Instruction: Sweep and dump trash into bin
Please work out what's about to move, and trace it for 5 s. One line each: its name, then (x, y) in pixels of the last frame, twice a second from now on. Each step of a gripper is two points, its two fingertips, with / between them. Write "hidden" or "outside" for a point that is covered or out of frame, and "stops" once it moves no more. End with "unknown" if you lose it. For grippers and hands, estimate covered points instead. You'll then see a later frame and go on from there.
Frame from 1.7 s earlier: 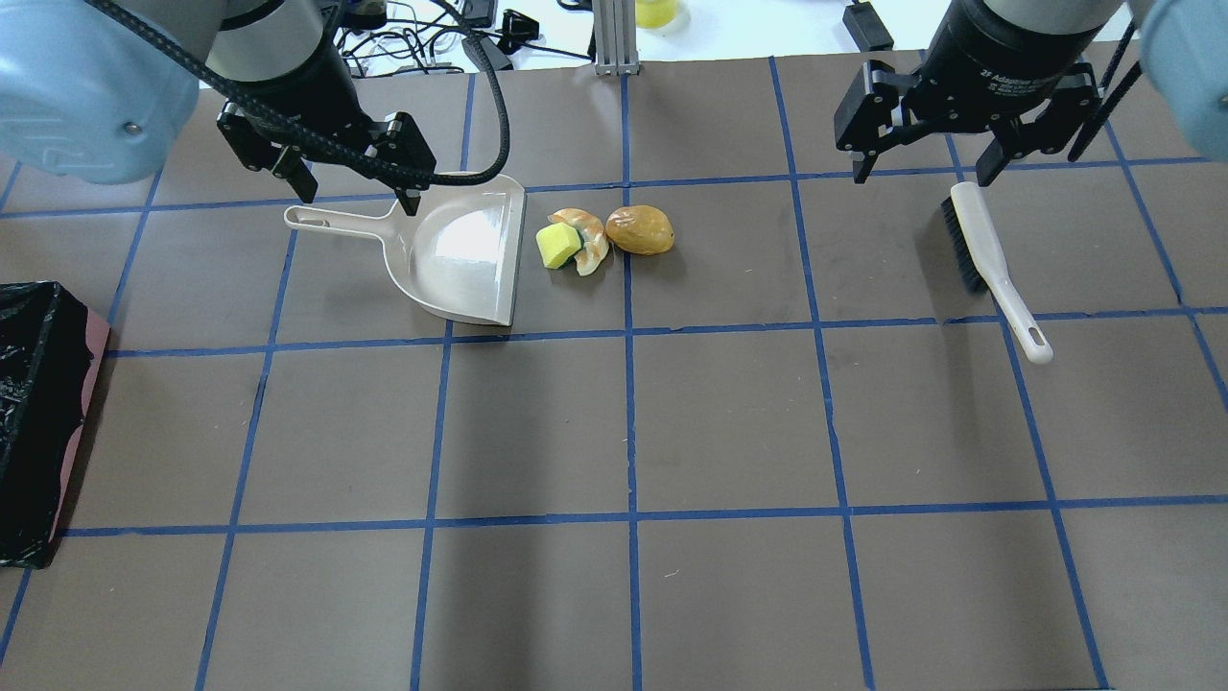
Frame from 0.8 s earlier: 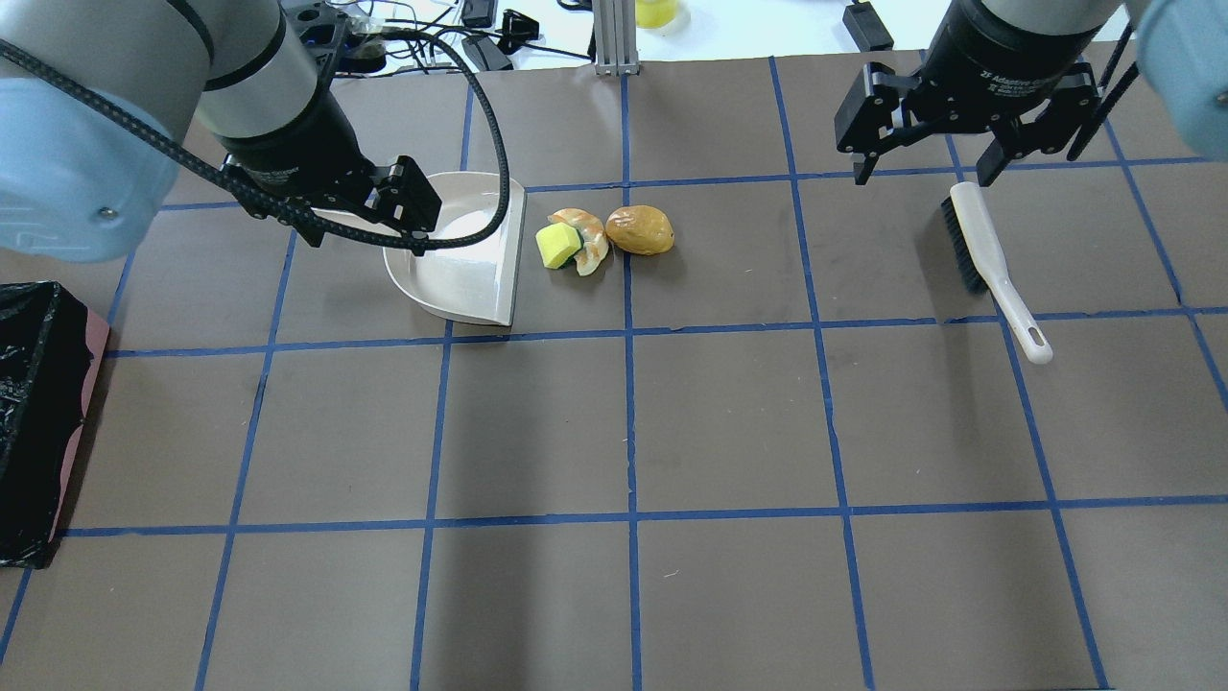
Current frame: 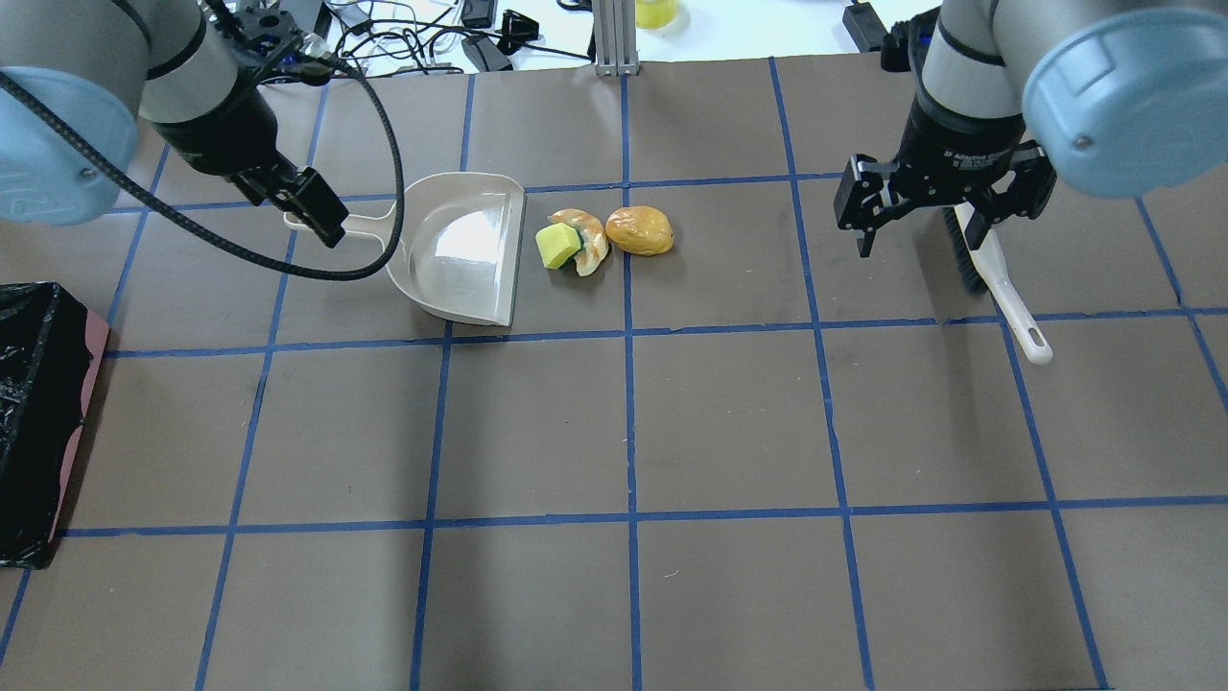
white hand brush with black bristles: (988, 261) (988, 261) (988, 261) (988, 261) (988, 261) (988, 261) (992, 259) (977, 246) (931, 248) (801, 255) (670, 263)
robot's left gripper: (267, 205)/(329, 245) (297, 184)/(312, 243) (324, 173)/(319, 229) (321, 190)/(312, 241) (324, 212)/(316, 259) (329, 217)/(323, 260) (331, 228)/(327, 256) stops
robot's right gripper: (871, 255)/(969, 247) (947, 295)/(1030, 278) (1000, 312)/(1076, 296) (987, 331)/(1056, 321) (1001, 344)/(1069, 338) (1008, 346)/(1060, 343) (1020, 346)/(1041, 345) (1003, 334)/(1025, 332) (880, 345)/(904, 342) (737, 366)/(760, 365) (655, 355)/(676, 355)

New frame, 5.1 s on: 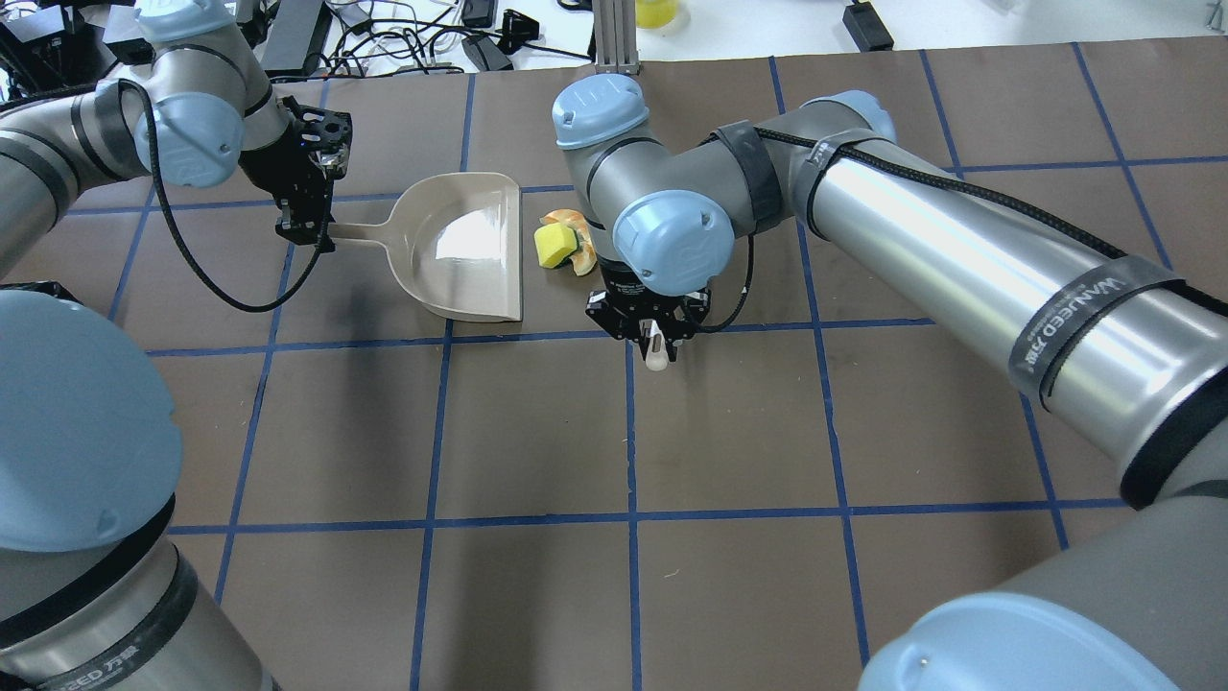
beige dustpan: (443, 244) (443, 244) (443, 244) (443, 244) (443, 244) (443, 244) (451, 234) (450, 215) (399, 198) (301, 191) (154, 238)
white hand brush with black bristles: (639, 265) (595, 266) (551, 268) (498, 274) (437, 284) (428, 284) (540, 246) (739, 204) (902, 190) (983, 186) (993, 204)
yellow and green sponge: (555, 244) hidden hidden hidden hidden hidden hidden (427, 249) (375, 236) (271, 231) (213, 238)
croissant: (574, 238) hidden hidden hidden hidden hidden hidden (452, 233) (404, 219) (307, 213) (155, 257)
golden-brown potato: hidden hidden hidden hidden (482, 196) hidden hidden (483, 168) (431, 150) (335, 139) (179, 182)
robot's left gripper: (329, 235)/(327, 253) (330, 233)/(327, 251) (331, 234)/(328, 251) (332, 234)/(329, 251) (332, 233)/(329, 251) (332, 234)/(330, 252) (338, 230)/(336, 247) (343, 217)/(342, 235) (278, 208)/(276, 226) (144, 206)/(137, 225) outside
robot's right gripper: (650, 354)/(670, 354) (630, 351)/(650, 351) (571, 351)/(592, 351) (491, 367)/(511, 369) (430, 379)/(450, 381) (426, 390)/(447, 393) (515, 356)/(540, 357) (747, 306)/(774, 306) (958, 274)/(983, 272) (1021, 270)/(1044, 267) (1031, 292)/(1054, 291)

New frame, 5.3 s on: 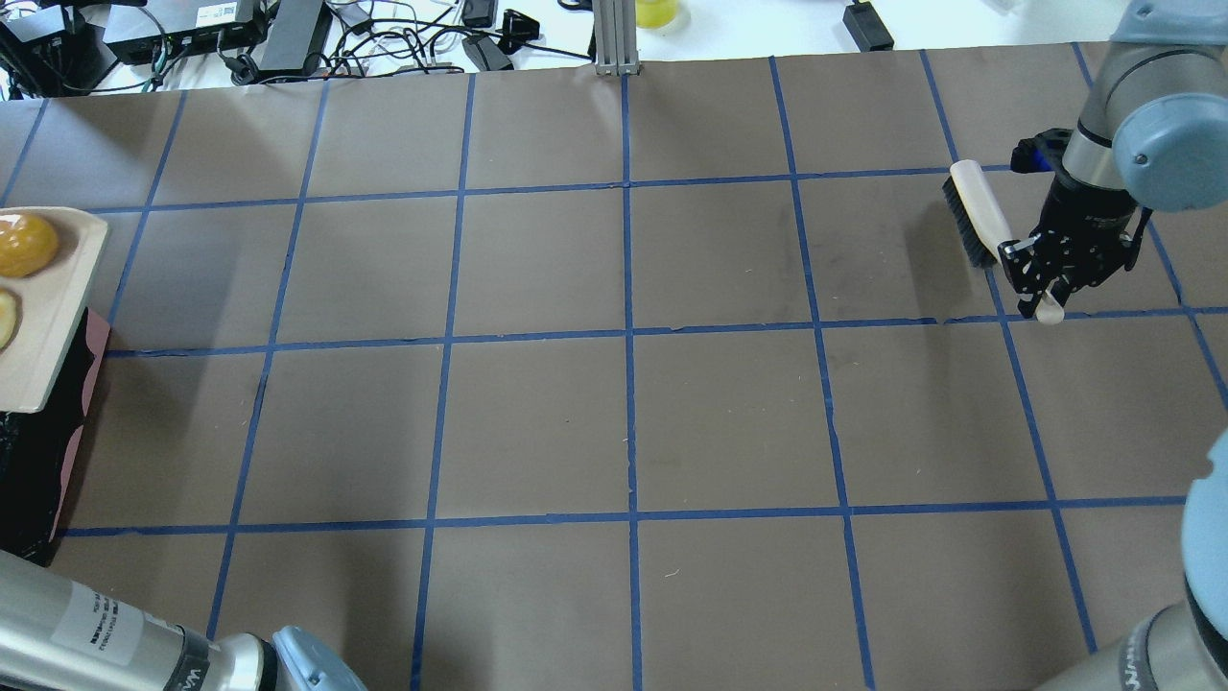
white hand brush with black bristles: (994, 230) (996, 240) (1003, 249) (1001, 254) (1000, 256) stops
croissant: (2, 319) hidden hidden hidden hidden hidden hidden hidden (4, 432) stops
robot's right gripper: (1028, 310)/(1050, 308) (1031, 324)/(1054, 322) (1036, 329)/(1058, 327) (1032, 337)/(1054, 336) (1029, 342)/(1053, 341) (1024, 342)/(1058, 341) (1026, 318)/(1076, 316) (1046, 262)/(1121, 255) (973, 184)/(1082, 171) (867, 158)/(976, 150) (856, 136)/(964, 129)

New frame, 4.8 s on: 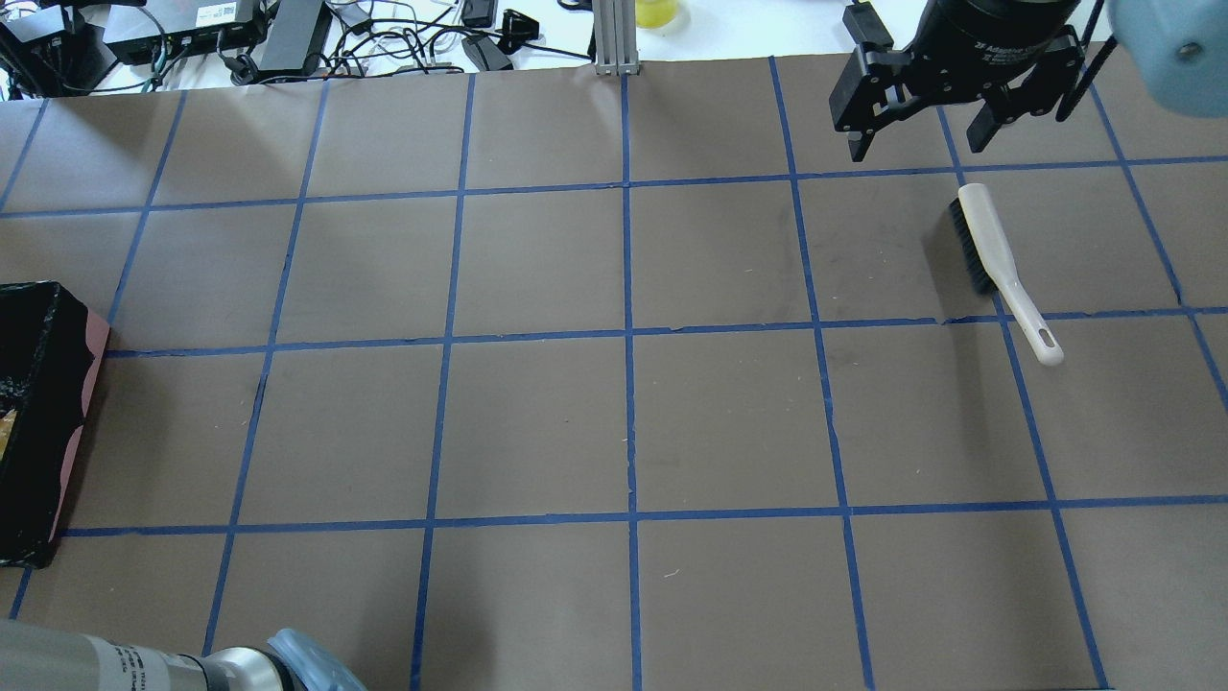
robot's right gripper: (859, 149)/(967, 142) (843, 114)/(951, 112) (831, 126)/(940, 128) (850, 149)/(964, 150) stops

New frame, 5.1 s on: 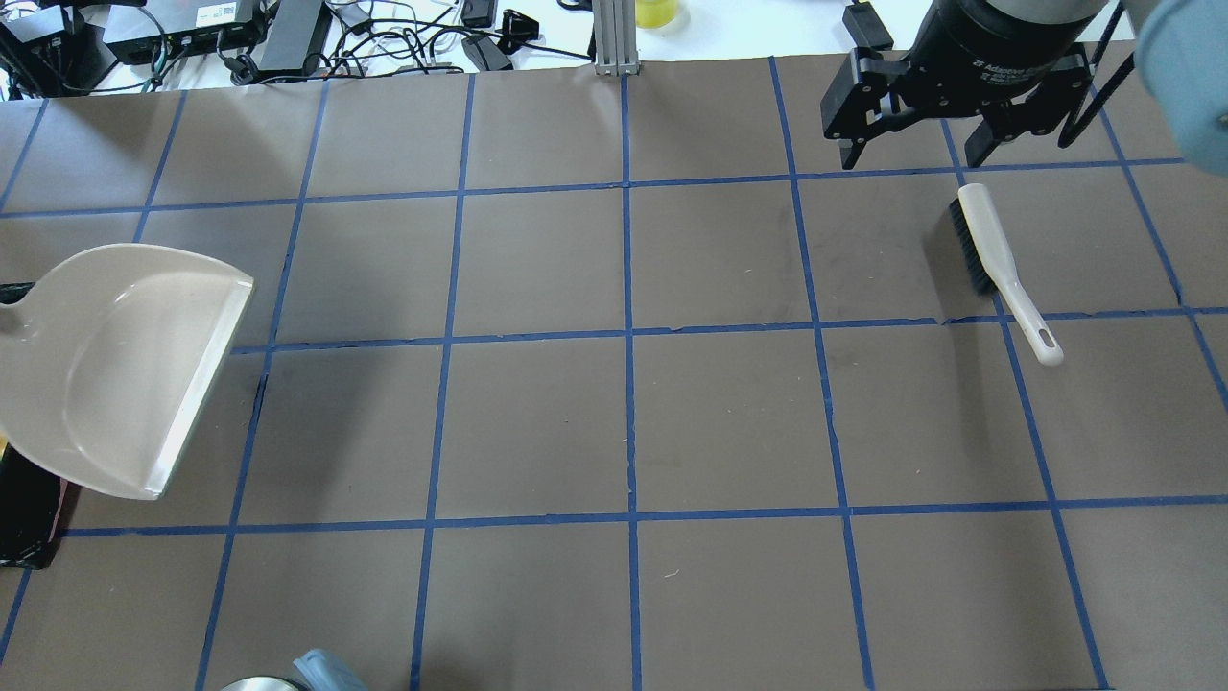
beige dustpan: (102, 363) (261, 302) (355, 272) (410, 236) (426, 237) stops
robot's left gripper: outside (132, 265)/(118, 289) (235, 255)/(227, 275) (299, 227)/(295, 245) (318, 228)/(313, 245) (321, 228)/(318, 250) (328, 177)/(333, 224) (284, 130)/(302, 184) (305, 158)/(357, 207) (300, 215)/(386, 240) (294, 229)/(390, 241)

